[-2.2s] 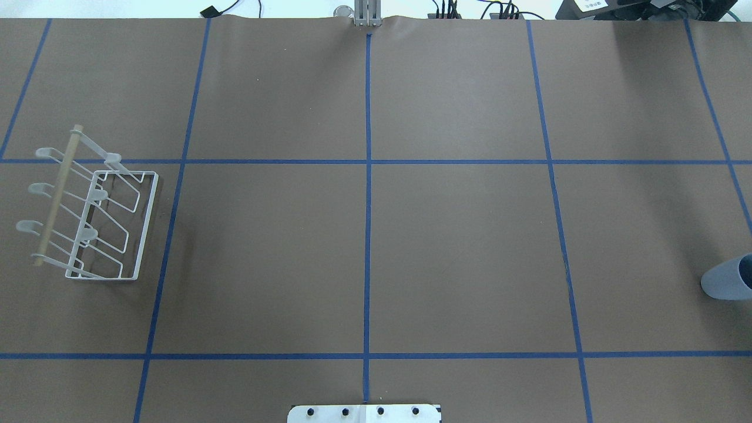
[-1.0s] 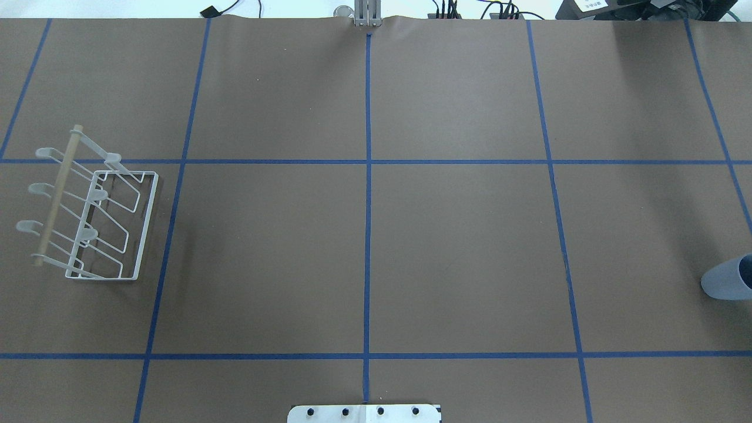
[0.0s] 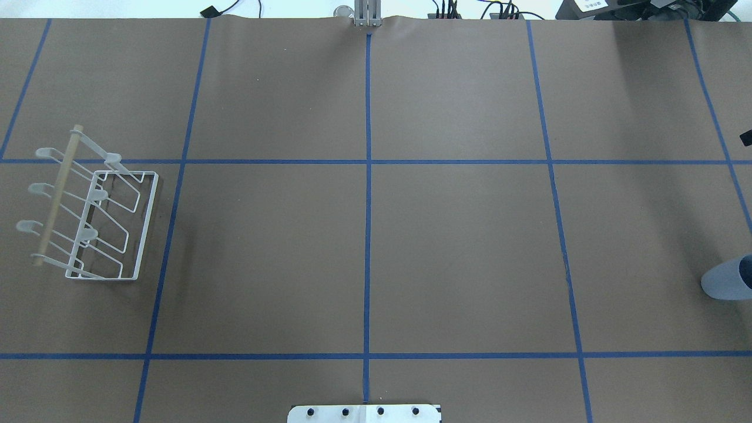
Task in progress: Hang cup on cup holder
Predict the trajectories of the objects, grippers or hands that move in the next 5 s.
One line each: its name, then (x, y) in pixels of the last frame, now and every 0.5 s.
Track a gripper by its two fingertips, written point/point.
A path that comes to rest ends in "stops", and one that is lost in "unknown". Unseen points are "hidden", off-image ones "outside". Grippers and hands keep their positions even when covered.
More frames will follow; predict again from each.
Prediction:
light blue cup: (731, 277) (731, 277) (731, 277) (731, 277) (731, 277) (731, 277) (731, 277) (733, 274) (724, 232) (713, 182) (679, 101)
robot's left gripper: outside outside outside outside outside outside outside outside outside outside/(20, 112) (50, 99)/(94, 94)
robot's right gripper: (745, 141)/outside (736, 141)/outside (730, 160)/outside outside outside outside (750, 275)/outside outside outside (732, 171)/(733, 171) (696, 102)/(697, 102)

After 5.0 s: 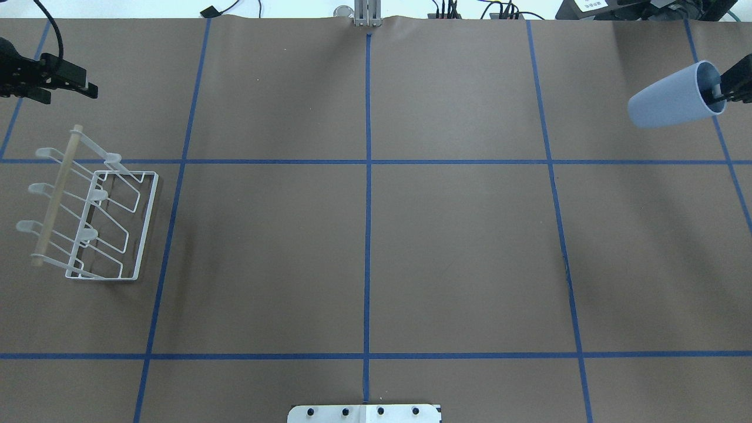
light blue cup: (677, 95) (633, 68) (561, 71) (490, 88) (426, 116) (389, 134) (367, 138) (347, 145) (337, 150) stops
robot's left gripper: (52, 98)/(95, 94) (67, 90)/(110, 85) (114, 79)/(154, 65) (169, 78)/(196, 51) (225, 96)/(238, 54) (272, 114)/(268, 57) (288, 144)/(281, 88) (299, 150)/(290, 92) (310, 162)/(301, 105) (312, 166)/(304, 108) (318, 175)/(310, 132)
robot's right gripper: (694, 99)/(696, 99) (653, 72)/(655, 72) (576, 79)/(577, 81) (507, 109)/(508, 111) (439, 135)/(440, 137) (402, 164)/(403, 166) (379, 158)/(379, 161) (362, 169)/(362, 172) (352, 175)/(352, 177) (350, 173)/(350, 176) (345, 163)/(346, 177)

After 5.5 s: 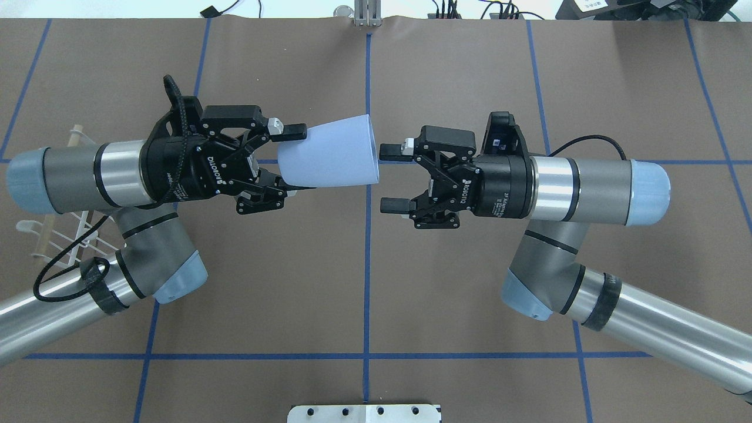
light blue cup: (330, 153) (295, 109) (228, 51) (137, 2) (104, 1) (63, 6) (63, 52) (72, 89) (86, 123) (95, 144) (101, 148)
robot's left gripper: (316, 178)/(307, 134) (286, 138)/(272, 93) (193, 55)/(176, 8) (117, 12)/outside outside outside (10, 33)/(53, 29) (39, 91)/(83, 88) (52, 121)/(96, 123) (63, 132)/(105, 134) (70, 133)/(111, 135)
robot's right gripper: (375, 155)/(376, 200) (439, 149)/(436, 189) (518, 149)/(516, 172) (590, 128)/(593, 143) (637, 126)/(653, 132) (680, 112)/(708, 113) (706, 106)/(744, 99) (717, 121)/outside (718, 129)/outside stops

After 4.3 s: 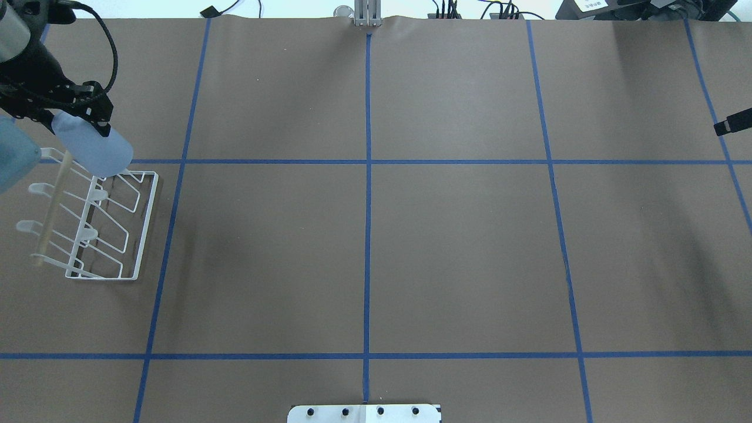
light blue cup: (94, 143) (97, 144) (109, 156) (116, 165) (124, 170) (133, 174) stops
robot's left gripper: (61, 130)/(104, 132) (67, 133)/(109, 134) (79, 141)/(119, 143) (87, 152)/(126, 155) (82, 148)/(134, 152) (78, 149)/(130, 154) (25, 106)/(75, 118) outside outside outside outside
robot's right gripper: (719, 130)/outside (719, 130)/outside (719, 131)/outside (719, 133)/outside (719, 134)/outside (720, 136)/outside (728, 124)/outside outside outside outside outside

